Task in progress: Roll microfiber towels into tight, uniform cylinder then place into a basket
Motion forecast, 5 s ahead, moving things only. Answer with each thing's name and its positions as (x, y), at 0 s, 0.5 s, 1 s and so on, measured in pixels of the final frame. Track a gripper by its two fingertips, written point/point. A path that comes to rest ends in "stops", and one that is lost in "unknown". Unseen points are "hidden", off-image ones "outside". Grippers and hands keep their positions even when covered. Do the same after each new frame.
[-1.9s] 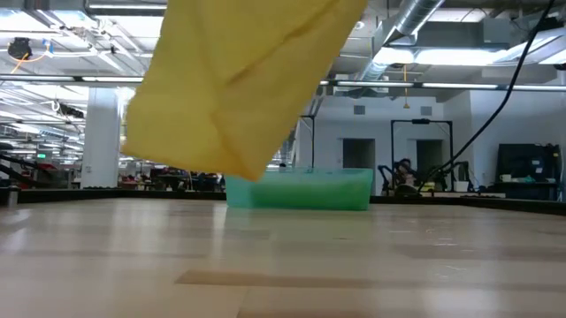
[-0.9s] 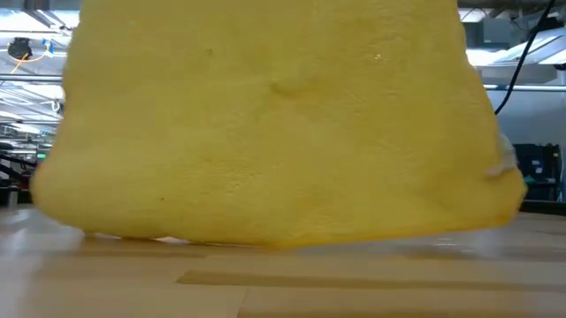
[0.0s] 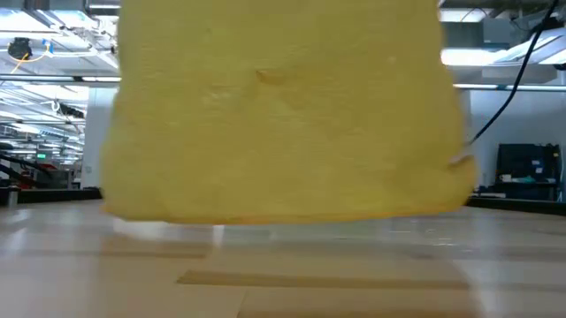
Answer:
yellow microfiber towel: (283, 92) (282, 89) (282, 86) (283, 105) (294, 152) (308, 175) (308, 190) (310, 200) (313, 209) (321, 220) (323, 226)
robot's left gripper: outside outside outside outside (138, 44)/(138, 44) (161, 118)/(161, 118) (130, 152)/(130, 152) (110, 172)/(110, 172) (106, 172)/(105, 172) (118, 173)/(99, 172) (124, 171)/(108, 170)
robot's right gripper: outside outside outside outside (417, 14)/(418, 14) (425, 112)/(425, 112) (422, 140)/(422, 139) (453, 173)/(453, 173) (471, 183)/(471, 183) (504, 199)/(498, 196) outside/(535, 212)

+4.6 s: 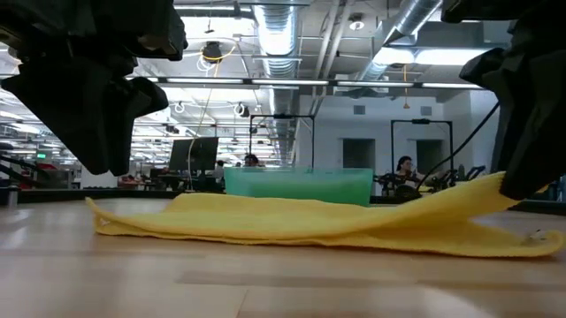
yellow microfiber towel: (323, 223) (323, 227) (323, 227) (323, 227) (323, 227) (323, 227) (323, 227) (333, 225) (336, 224) (336, 224) (330, 224)
robot's left gripper: (119, 173)/(100, 171) (142, 166)/(129, 166) (209, 129)/(202, 127) (212, 126)/(206, 124) (211, 127)/(205, 125) (196, 180)/(186, 183) (195, 208)/(185, 213) (205, 210)/(200, 215) (226, 187)/(227, 195) (280, 163)/(280, 165) (296, 210)/(299, 215)
robot's right gripper: (513, 203)/(499, 197) outside/(532, 212) (525, 221)/(497, 208) (475, 137)/(459, 133) (386, 114)/(387, 108) (415, 156)/(415, 151) (414, 153)/(414, 149) (404, 154)/(404, 151) (400, 154)/(400, 150) (423, 150)/(423, 147) (409, 153)/(409, 150)

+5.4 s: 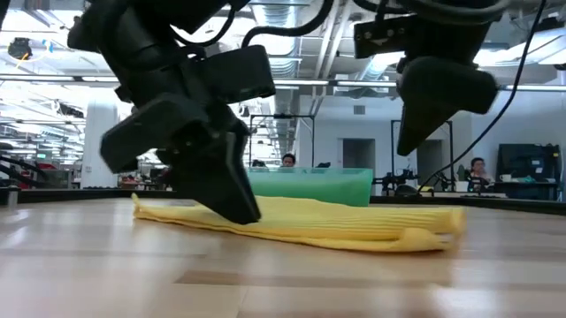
yellow microfiber towel: (303, 223) (251, 221) (224, 220) (224, 220) (225, 220) (230, 225) (231, 231) (226, 235) (222, 240) (221, 241) (249, 235)
robot's left gripper: (234, 243)/(228, 253) (160, 197)/(145, 207) (152, 175)/(141, 186) (127, 146)/(119, 157) (129, 153)/(122, 163) (129, 153)/(122, 164) (136, 156)/(129, 167) (180, 169)/(172, 178) (133, 203)/(120, 213) (120, 204)/(105, 214) (136, 199)/(123, 209)
robot's right gripper: (401, 156)/(401, 152) (400, 158)/(400, 155) (312, 141)/(314, 141) (228, 160)/(232, 160) (232, 188)/(236, 187) (256, 217)/(261, 216) (292, 215)/(299, 216) (341, 160)/(345, 158) (291, 181)/(293, 179) (282, 207)/(285, 205) (309, 227)/(312, 225)

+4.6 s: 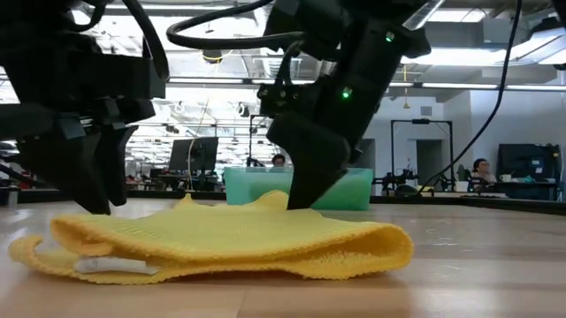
yellow microfiber towel: (221, 241) (256, 234) (257, 231) (252, 231) (249, 231) (249, 231) (249, 231) (249, 232) (249, 232) (248, 231) (245, 229)
robot's left gripper: (121, 203)/(107, 213) (137, 199)/(124, 209) (141, 198)/(129, 208) (161, 190)/(149, 202) (163, 196)/(147, 209) (175, 161)/(144, 171) (179, 135)/(128, 140) (171, 210)/(110, 237) (182, 220)/(136, 248) (180, 224)/(136, 252) (152, 247)/(141, 252)
robot's right gripper: (289, 216)/(292, 214) (325, 226)/(328, 224) (330, 217)/(333, 214) (335, 197)/(338, 194) (374, 118)/(374, 117) (383, 63)/(381, 67) (366, 21)/(347, 52) (344, 177)/(318, 168) (352, 291)/(328, 247) (313, 266)/(311, 243) (310, 256)/(310, 253)

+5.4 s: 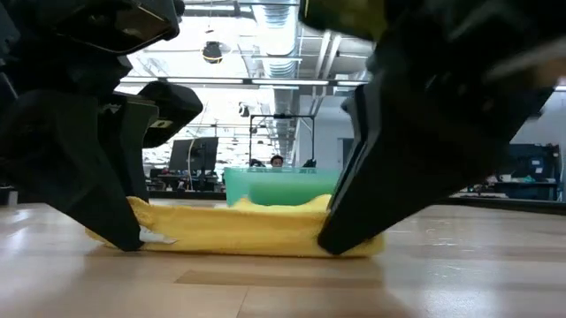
yellow microfiber towel: (243, 228) (246, 214) (249, 200) (252, 185) (255, 202) (257, 206) (257, 209) (256, 213) stops
robot's left gripper: (131, 249)/(129, 250) (91, 160)/(90, 160) (105, 8)/(104, 8) (210, 121)/(210, 121) (235, 157)/(235, 157) (233, 165)/(231, 169) (207, 168)/(199, 180) (243, 155)/(233, 166) (236, 211)/(229, 222) (226, 218)/(221, 228) (211, 224)/(210, 232)
robot's right gripper: (327, 255)/(326, 252) (304, 97)/(303, 98) outside (344, 114)/(344, 114) (353, 178)/(354, 177) (345, 181)/(346, 180) (338, 185)/(338, 185) (338, 193)/(342, 191) (326, 194)/(336, 187) (347, 163)/(358, 153) (354, 149)/(361, 144)

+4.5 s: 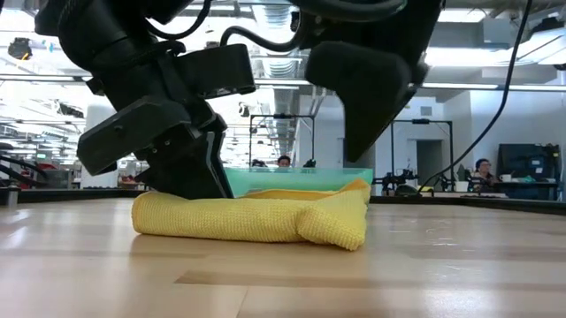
yellow microfiber towel: (253, 216) (252, 216) (251, 215) (252, 216) (247, 215) (237, 215) (226, 215) (217, 216) (216, 216) (216, 216) (210, 219)
robot's left gripper: (226, 218)/(221, 228) (211, 224)/(210, 232) (208, 225)/(211, 231) (214, 220)/(217, 226) (205, 221)/(204, 230) (201, 190)/(194, 201) (201, 195)/(192, 204) (178, 216)/(168, 229) (177, 218)/(167, 230) (168, 220)/(156, 234) (166, 217)/(152, 230)
robot's right gripper: (347, 163)/(358, 153) (354, 149)/(361, 144) (315, 131)/(327, 133) (305, 169)/(316, 167) (338, 232)/(347, 226) (334, 231)/(343, 225) (327, 227)/(337, 221) (330, 227)/(339, 221) (291, 200)/(300, 195) (306, 256)/(312, 248) (309, 256)/(311, 252)

